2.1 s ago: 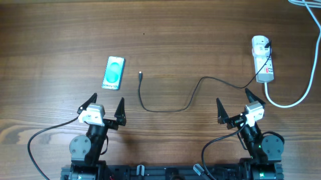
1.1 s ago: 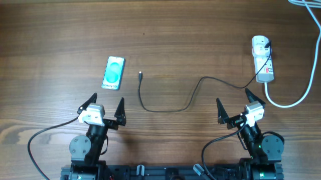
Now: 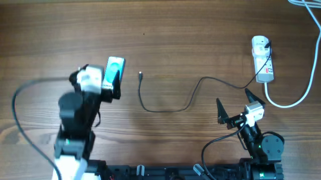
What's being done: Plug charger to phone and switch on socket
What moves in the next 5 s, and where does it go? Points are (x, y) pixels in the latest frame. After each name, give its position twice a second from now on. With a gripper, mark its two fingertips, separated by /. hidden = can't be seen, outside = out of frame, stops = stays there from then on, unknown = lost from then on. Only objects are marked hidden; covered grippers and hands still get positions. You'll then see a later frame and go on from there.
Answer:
blue-screen smartphone: (113, 73) (113, 73) (113, 73) (113, 73) (113, 73) (113, 73) (113, 73) (115, 73) (115, 73) (115, 69) (116, 58)
robot's left gripper: (89, 65)/(118, 72) (98, 34)/(124, 38) (95, 41)/(120, 45) (103, 70)/(124, 75) (104, 71)/(125, 74) (105, 72)/(125, 73) (105, 77)/(124, 72) (106, 72)/(126, 67) (108, 75)/(125, 74) (109, 75)/(125, 73) (106, 60)/(124, 56)

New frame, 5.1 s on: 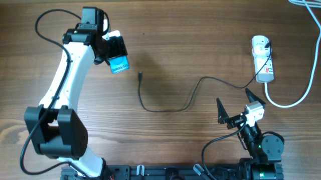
blue-screen smartphone: (116, 55) (143, 45) (149, 46) (151, 47) (151, 48) (151, 48) (149, 47) (130, 60) (141, 64) (143, 65) (152, 64)
robot's left gripper: (108, 57)/(126, 51) (138, 51)/(148, 40) (147, 54)/(151, 37) (150, 54)/(152, 36) (150, 54)/(152, 36) (150, 54)/(152, 36) (148, 54)/(150, 36) (128, 67)/(134, 52) (138, 71)/(146, 57) (139, 71)/(147, 57) (139, 71)/(149, 54)
robot's right gripper: (218, 99)/(245, 89) (218, 99)/(245, 89) (218, 99)/(245, 89) (218, 99)/(245, 89) (219, 98)/(246, 89) (220, 94)/(246, 85) (213, 76)/(234, 75) (162, 68)/(178, 67) (144, 68)/(153, 69) (145, 65)/(148, 66) (146, 65)/(146, 65)

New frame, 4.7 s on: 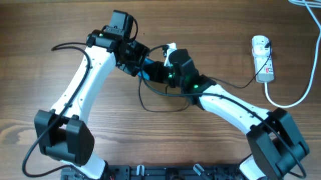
blue-screen smartphone: (143, 66) (157, 64) (197, 42) (175, 48) (168, 44) (165, 41) (156, 42) (122, 46) (100, 40) (84, 37) (81, 37)
robot's left gripper: (140, 69)/(148, 55) (134, 71)/(146, 51) (137, 56)/(149, 38) (150, 45)/(159, 32) (157, 40)/(163, 33) (161, 39)/(163, 35) (162, 37)/(162, 37) (116, 45)/(116, 45) (86, 37)/(86, 37) (83, 35)/(83, 34) (77, 35)/(77, 35)
robot's right gripper: (146, 67)/(146, 67) (159, 63)/(160, 63) (202, 45)/(203, 45) (180, 53)/(180, 53) (168, 47)/(168, 47) (168, 46)/(168, 46) (169, 43)/(166, 56) (167, 80)/(182, 89) (165, 77)/(177, 79) (139, 68)/(151, 69) (137, 75)/(144, 75)

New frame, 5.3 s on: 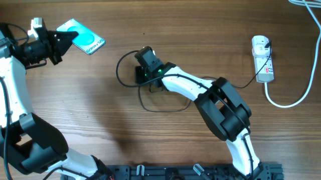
blue-screen smartphone: (81, 37) (81, 37) (81, 37) (81, 37) (82, 37) (104, 39) (140, 45) (150, 49) stops
black charging cable: (195, 90) (198, 92) (201, 94) (203, 93) (203, 85) (206, 87) (207, 99) (204, 100) stops
robot's left gripper: (77, 35)/(77, 35) (77, 35)/(77, 35) (77, 35)/(77, 35) (78, 36)/(78, 36) (79, 36)/(79, 36) (100, 35)/(100, 35) (142, 42)/(142, 42) (148, 44)/(148, 44) stops
robot's right gripper: (138, 75)/(142, 75) (158, 75)/(158, 75) (159, 80)/(161, 80) (158, 83)/(158, 83) (147, 65)/(147, 65) (165, 65)/(165, 65) (166, 86)/(166, 86) (159, 89)/(159, 89) (158, 87)/(158, 87) (159, 84)/(159, 84) (159, 84)/(159, 84)

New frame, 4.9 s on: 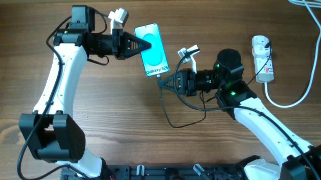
blue-screen smartphone: (151, 50) (155, 51) (158, 52) (160, 53) (162, 55) (158, 61) (155, 68) (153, 73) (151, 76) (149, 77) (148, 78)
robot's left gripper: (149, 45)/(149, 45) (154, 47)/(154, 47) (154, 47)/(154, 47) (159, 50)/(159, 50) (160, 50)/(160, 50) (161, 54)/(161, 54) (151, 66)/(151, 66) (150, 71)/(151, 71) (150, 73)/(151, 72) (148, 74)/(153, 72) (142, 77)/(153, 73)
robot's right gripper: (159, 84)/(159, 84) (162, 85)/(162, 85) (167, 83)/(167, 83) (167, 86)/(167, 86) (167, 86)/(167, 86) (168, 80)/(169, 80) (171, 83)/(178, 85) (194, 74)/(209, 75) (197, 74)/(212, 75) stops

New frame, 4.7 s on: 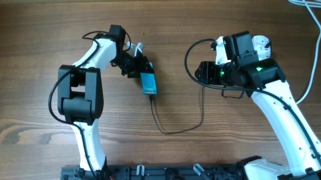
robot's left gripper: (146, 75)/(154, 72) (141, 77)/(154, 72) (130, 79)/(145, 75) (108, 39)/(135, 37) stops
robot's right gripper: (197, 74)/(212, 74) (196, 74)/(213, 75) (196, 75)/(214, 76) (224, 65)/(224, 65) (298, 53)/(298, 53) (298, 50)/(298, 50) (280, 53)/(280, 53) (274, 54)/(274, 54) (271, 56)/(271, 56) (270, 56)/(270, 56) (267, 58)/(267, 58)

